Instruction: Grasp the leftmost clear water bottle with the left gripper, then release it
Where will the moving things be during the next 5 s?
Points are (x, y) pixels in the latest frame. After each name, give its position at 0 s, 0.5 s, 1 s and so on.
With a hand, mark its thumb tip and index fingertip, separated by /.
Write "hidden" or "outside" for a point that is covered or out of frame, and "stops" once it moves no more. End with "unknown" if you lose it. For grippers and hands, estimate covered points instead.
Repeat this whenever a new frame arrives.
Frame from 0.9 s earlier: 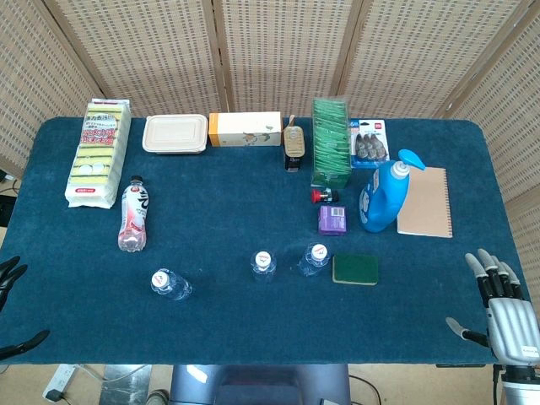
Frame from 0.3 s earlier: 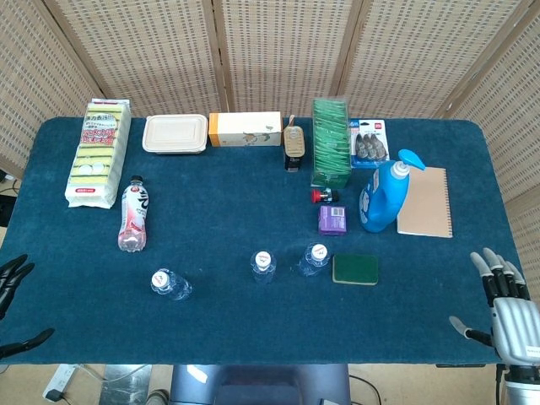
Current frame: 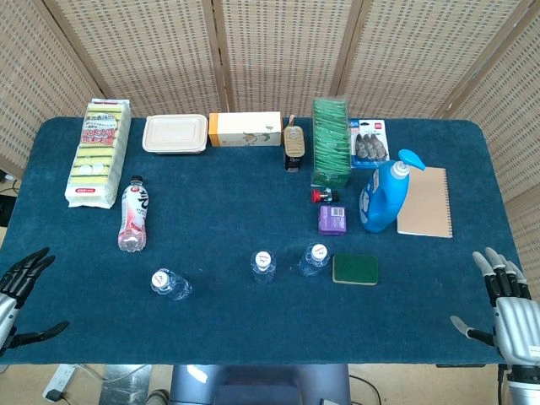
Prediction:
clear water bottle: (171, 284) (171, 284) (171, 284) (170, 282) (172, 280) (195, 275) (215, 271) (221, 271) stops
left robot hand: (68, 322)/(49, 248) (132, 307)/(123, 235) (161, 306)/(157, 240) (176, 296)/(174, 259) (188, 289)/(188, 270) (209, 286)/(209, 265) (228, 283)/(228, 262) (234, 282)/(233, 262) (235, 282)/(234, 261) (235, 281)/(235, 260) (234, 282)/(239, 248)
right robot hand: (451, 316)/(474, 253) (447, 321)/(469, 256) (452, 321)/(476, 256) (455, 320)/(480, 255) (456, 320)/(481, 255) (456, 319)/(481, 255) (457, 318)/(483, 253) stops

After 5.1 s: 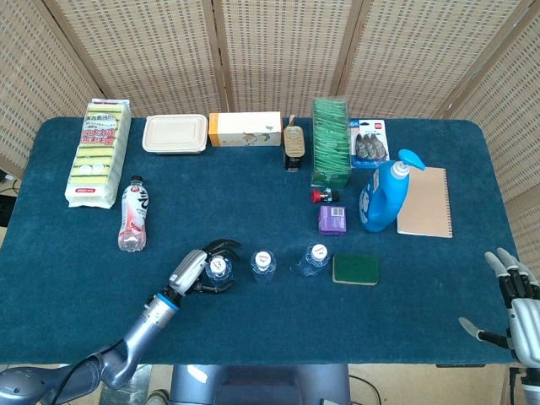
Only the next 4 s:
left robot hand: (234, 282)/(240, 245) (233, 281)/(239, 240) (231, 282)/(235, 231) (230, 285)/(232, 229) (227, 291)/(228, 229) (220, 296)/(224, 232) (219, 299)/(224, 235) (219, 302)/(226, 240) (208, 303)/(215, 237)
right robot hand: (460, 318)/(486, 253) (460, 319)/(486, 254) (459, 319)/(485, 254) (459, 320)/(485, 254) (457, 321)/(482, 255) (454, 322)/(479, 256) (453, 322)/(477, 256) stops

